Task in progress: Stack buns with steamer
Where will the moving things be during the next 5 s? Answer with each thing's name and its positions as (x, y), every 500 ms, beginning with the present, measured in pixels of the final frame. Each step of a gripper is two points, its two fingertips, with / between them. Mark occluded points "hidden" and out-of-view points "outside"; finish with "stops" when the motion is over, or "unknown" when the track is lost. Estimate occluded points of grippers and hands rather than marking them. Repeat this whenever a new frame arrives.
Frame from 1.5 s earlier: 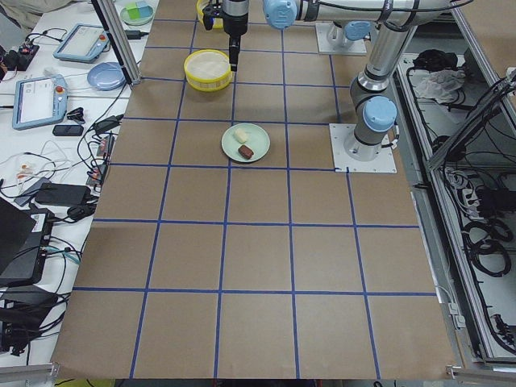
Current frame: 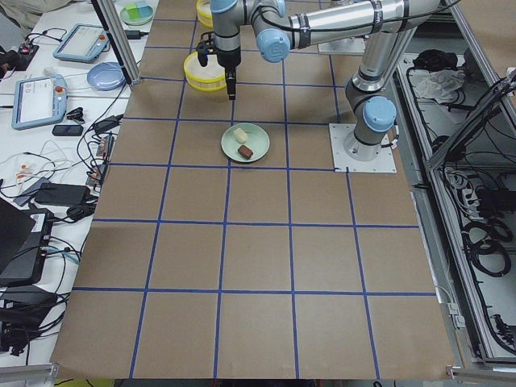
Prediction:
white bun: (240, 135) (240, 135) (240, 135) (240, 135) (240, 135) (229, 124) (214, 110) (206, 93) (204, 74) hidden hidden
yellow steamer tier: (217, 12) (217, 12) (217, 12) (217, 12) (219, 11) (218, 8) (217, 3) stops
robot's left gripper: (233, 99)/(232, 82) (233, 119)/(235, 102) (233, 131)/(238, 114) (233, 139)/(239, 123) (238, 141)/(242, 129) (236, 136)/(237, 133) (215, 119)/(215, 117) (201, 88)/(200, 87) (202, 70)/(202, 69) (208, 72)/(208, 71) (210, 75)/(205, 62)
robot's right gripper: outside outside (214, 1)/outside (216, 3)/outside (217, 2)/(217, 1) outside outside outside stops

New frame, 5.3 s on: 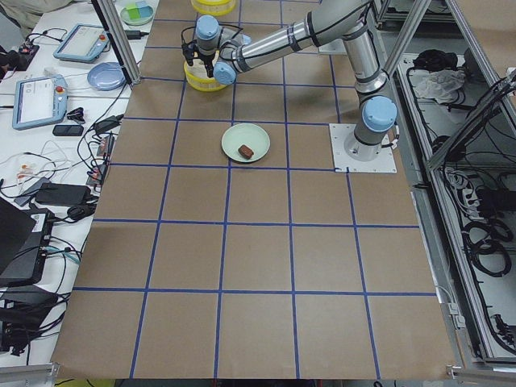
brown bun: (246, 152) (246, 152) (246, 152) (246, 152) (246, 152) (246, 152) (245, 151) (235, 147) (223, 140) (213, 131) (209, 119)
yellow steamer tier: (213, 1) (213, 3) (210, 16) (206, 32) (204, 45) (204, 55) (207, 58) stops
robot's left gripper: (209, 75)/(203, 57) (206, 77)/(199, 59) (204, 93)/(199, 75) (220, 129)/(222, 111) (241, 151)/(246, 135) (245, 156)/(250, 142) (245, 158)/(249, 148) (240, 152)/(241, 149) (221, 143)/(222, 141) (214, 137)/(215, 135) (212, 132)/(212, 130)
robot's right gripper: outside outside outside (215, 18)/(216, 18) (213, 39)/(214, 38) (215, 43)/(216, 42) (218, 46)/(219, 45) (218, 46)/(219, 45) (217, 46)/(218, 45) (217, 46)/(218, 45) (214, 46)/(219, 39)

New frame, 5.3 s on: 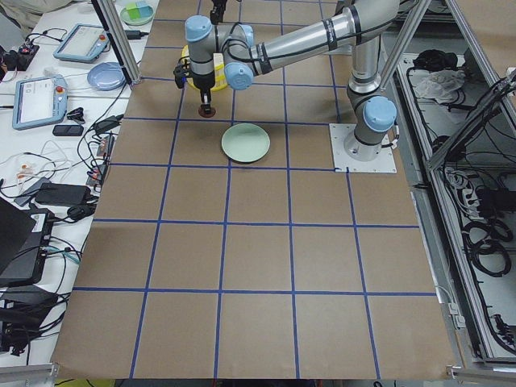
brown bun: (207, 111) (205, 77) (204, 55) (207, 57) (210, 60) stops
robot's left gripper: (208, 112)/(208, 111) (202, 73)/(202, 71) (205, 53)/(204, 51) (207, 55)/(206, 53) (211, 63)/(204, 49) (206, 63)/(199, 45) (201, 77)/(196, 59) (218, 83)/(215, 64) (232, 71)/(231, 53) (244, 70)/(245, 52) (246, 71)/(248, 54)
robot's right gripper: (217, 31)/(222, 23) (238, 1)/outside outside outside outside outside outside outside outside stops

